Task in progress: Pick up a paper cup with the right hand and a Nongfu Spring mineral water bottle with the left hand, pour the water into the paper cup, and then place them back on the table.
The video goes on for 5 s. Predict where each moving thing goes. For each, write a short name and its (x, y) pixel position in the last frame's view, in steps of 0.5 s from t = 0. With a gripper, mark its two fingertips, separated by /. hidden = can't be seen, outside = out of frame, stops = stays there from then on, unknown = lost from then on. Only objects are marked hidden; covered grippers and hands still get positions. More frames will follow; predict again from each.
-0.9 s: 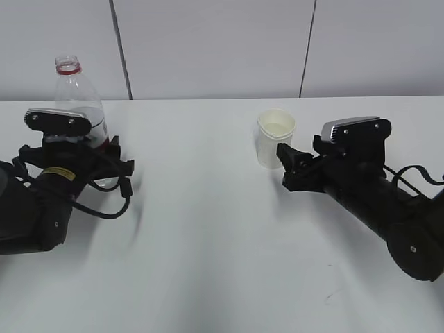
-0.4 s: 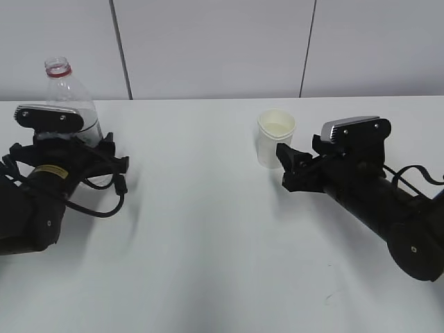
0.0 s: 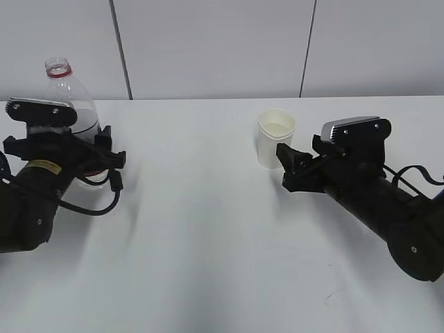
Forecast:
clear water bottle with red label: (79, 126) (72, 135) stops
robot's left gripper: (73, 127)/(105, 131) (62, 128)/(96, 133) (62, 130)/(96, 134) (59, 129)/(102, 135) (46, 130)/(92, 135) (35, 160)/(82, 164) (53, 219)/(95, 223) (69, 269)/(109, 273) (4, 261)/(48, 273) outside/(21, 285) outside/(17, 279)
robot's right gripper: (281, 149)/(311, 143) (281, 149)/(311, 143) (281, 149)/(311, 143) (281, 149)/(311, 143) (281, 150)/(310, 143) (297, 168)/(329, 160) (314, 174)/(347, 166) (345, 211)/(383, 206) (382, 241)/(426, 241) (406, 267)/outside (407, 266)/outside

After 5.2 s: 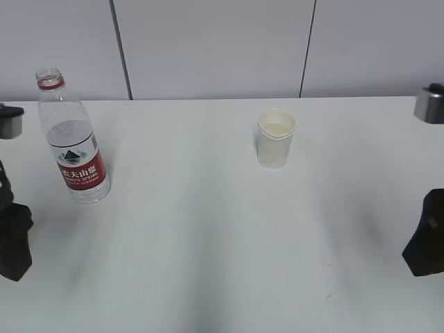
robot's left gripper: outside/(9, 266) outside outside stops
robot's right gripper: (415, 256)/outside outside outside stops

